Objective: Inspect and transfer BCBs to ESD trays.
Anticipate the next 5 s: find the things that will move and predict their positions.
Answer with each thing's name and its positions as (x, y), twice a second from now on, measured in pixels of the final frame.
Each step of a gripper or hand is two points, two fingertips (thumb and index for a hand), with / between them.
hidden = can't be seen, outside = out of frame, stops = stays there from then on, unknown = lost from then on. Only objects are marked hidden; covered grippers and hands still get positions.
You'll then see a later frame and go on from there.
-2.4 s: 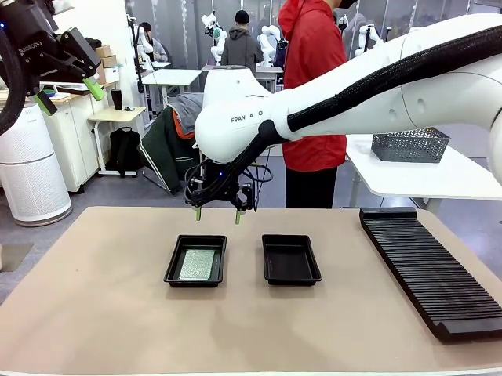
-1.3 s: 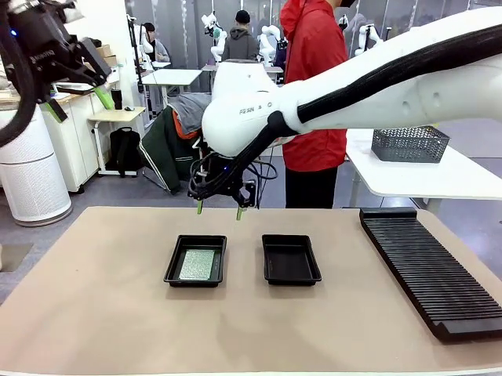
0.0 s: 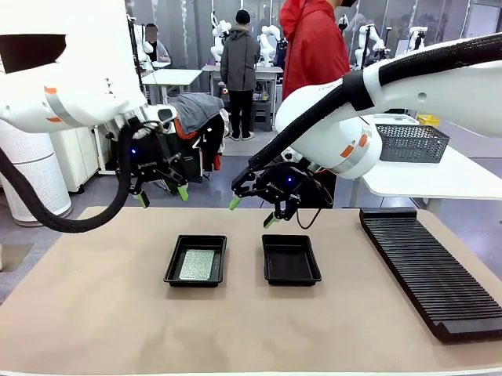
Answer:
hand on the left: outside outside (387, 120)/(392, 120) outside outside outside outside outside outside (408, 146)/(416, 150) (413, 142)/(421, 143)
robot's left gripper: (184, 198)/(148, 204) (188, 220)/(153, 223) (187, 237)/(153, 237) (187, 246)/(155, 245) (191, 255)/(160, 255) (192, 259)/(161, 259) (191, 260)/(162, 260) (182, 261)/(169, 261) (176, 261)/(173, 261) stops

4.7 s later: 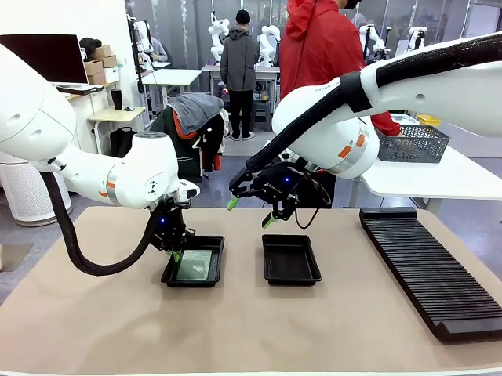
black plastic tray: (194, 261) (194, 260) (177, 257) (157, 254) (136, 251) (120, 257) (103, 262) (96, 264) stops
green circuit board: (195, 265) (194, 263) (178, 261) (157, 259) (137, 256) (121, 261) (105, 267) (99, 269) stops
hand on the left: (408, 146)/(416, 150) (417, 139)/(424, 139) outside outside outside outside outside outside outside outside outside
robot's left gripper: (176, 260)/(175, 260) (176, 258)/(175, 258) (175, 255)/(174, 255) (159, 252)/(158, 252) (118, 251)/(118, 251) (86, 256)/(85, 256) (79, 261)/(78, 261) (81, 265)/(80, 265) (81, 265)/(80, 265) (84, 264)/(76, 266) (85, 256)/(62, 260)

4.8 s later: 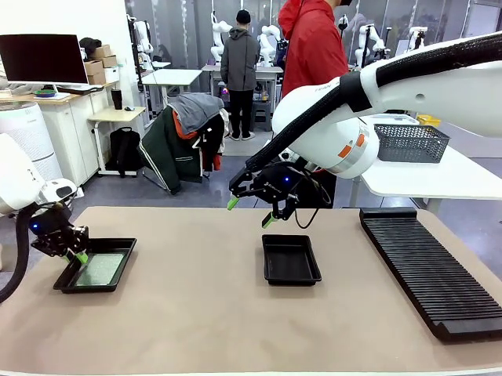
robot's left gripper: (87, 261)/(70, 264) (79, 247)/(48, 250) (67, 232)/(31, 233) (67, 226)/(30, 225) stops

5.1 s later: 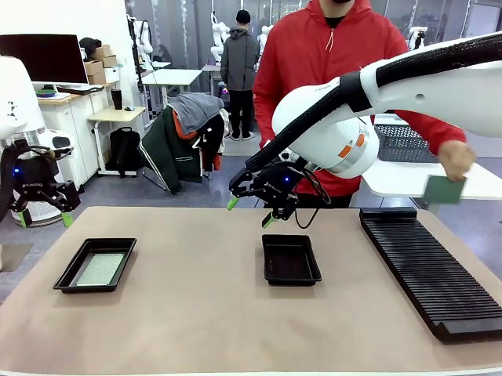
green circuit board: (444, 190) (433, 254) (435, 264) stops
hand on the left: outside outside outside outside (248, 194)/(244, 200) outside outside outside (338, 184)/(335, 188) (335, 183)/(332, 187) (339, 178)/(335, 182)
hand on the right: (450, 177)/(456, 179) (437, 240)/(441, 244) (440, 252)/(446, 258) (436, 208)/(447, 211) outside outside outside outside outside outside outside
robot's right gripper: (262, 225)/(231, 207) (262, 225)/(231, 207) (262, 225)/(231, 207) (262, 225)/(231, 207) (262, 225)/(231, 207) (262, 225)/(231, 207) (263, 225)/(231, 207) (299, 218)/(268, 206) (374, 192)/(349, 193) (457, 169)/(459, 185) (491, 162)/outside

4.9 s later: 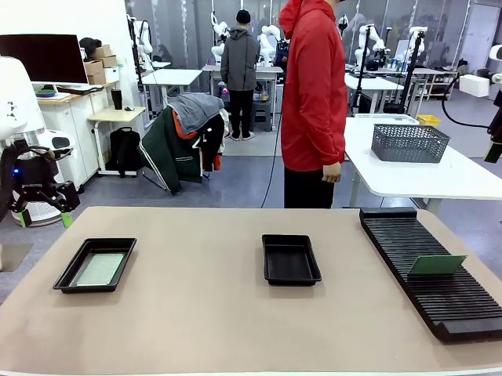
hand on the left: (340, 178)/(336, 182) (337, 177)/(333, 182) (336, 178)/(333, 183) (339, 185)/(336, 191) (340, 190)/(335, 196) stops
robot's right gripper: (488, 163)/outside (497, 160)/outside (498, 160)/outside (498, 160)/outside (485, 168)/outside (460, 192)/(486, 219) (447, 217)/(470, 246) (436, 233)/(457, 261) (430, 243)/(449, 271) (431, 249)/(451, 277) (433, 251)/(451, 276)

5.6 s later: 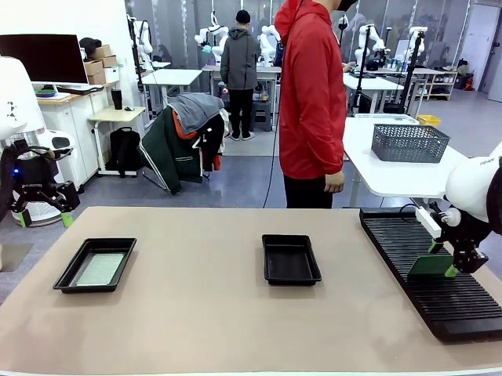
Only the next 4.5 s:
green circuit board: (436, 265) (436, 265) (436, 265) (436, 265) (436, 264) (436, 263) (447, 245) (474, 206) (497, 170) (498, 163)
hand on the left: (343, 188)/(338, 192) (341, 183)/(337, 187) (338, 178)/(333, 183) (333, 175)/(329, 180) (332, 175)/(328, 179) (330, 174)/(326, 179) (330, 174)/(326, 179) (331, 174)/(327, 179) (332, 176)/(328, 181) (334, 179)/(329, 184)
robot's right gripper: (433, 254)/(447, 274) (435, 256)/(445, 272) (435, 259)/(441, 269) (436, 261)/(440, 267) (438, 263)/(439, 265) (439, 263)/(439, 264) (447, 249)/(447, 250) (481, 204)/(482, 204) outside outside

